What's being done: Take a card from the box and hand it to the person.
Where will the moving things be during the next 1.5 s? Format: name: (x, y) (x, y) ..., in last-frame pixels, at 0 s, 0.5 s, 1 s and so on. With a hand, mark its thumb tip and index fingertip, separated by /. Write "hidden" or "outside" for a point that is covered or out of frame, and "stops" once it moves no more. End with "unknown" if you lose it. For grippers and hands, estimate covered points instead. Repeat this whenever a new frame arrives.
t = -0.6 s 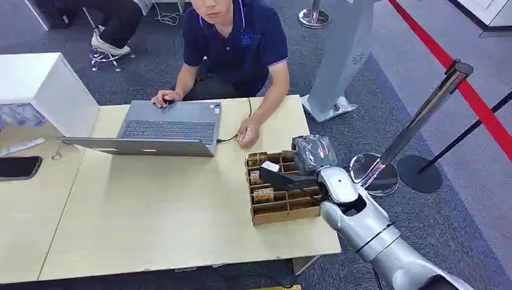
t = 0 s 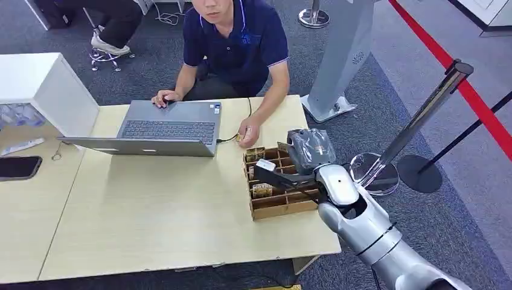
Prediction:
small gold card: (286, 147) (272, 130) (264, 132) (268, 133)
five-fingered robot hand: (290, 149)/(290, 140) (279, 134)/(277, 127) (272, 139)/(270, 131) (275, 141)/(272, 132)
human hand on the right: (239, 137)/(240, 144) (251, 135)/(244, 143) (259, 128)/(254, 138) (263, 128)/(258, 138)

